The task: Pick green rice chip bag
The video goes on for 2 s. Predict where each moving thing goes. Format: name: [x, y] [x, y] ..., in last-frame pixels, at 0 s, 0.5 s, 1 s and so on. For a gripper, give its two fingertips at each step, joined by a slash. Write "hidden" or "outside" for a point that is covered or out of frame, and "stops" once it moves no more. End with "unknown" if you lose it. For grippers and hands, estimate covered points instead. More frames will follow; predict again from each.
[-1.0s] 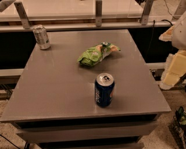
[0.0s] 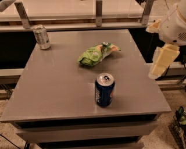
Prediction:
robot gripper: [146, 30]/[152, 77] [126, 26]/[138, 68] [107, 22]/[124, 58] [95, 32]/[111, 60] [90, 47]/[101, 61]

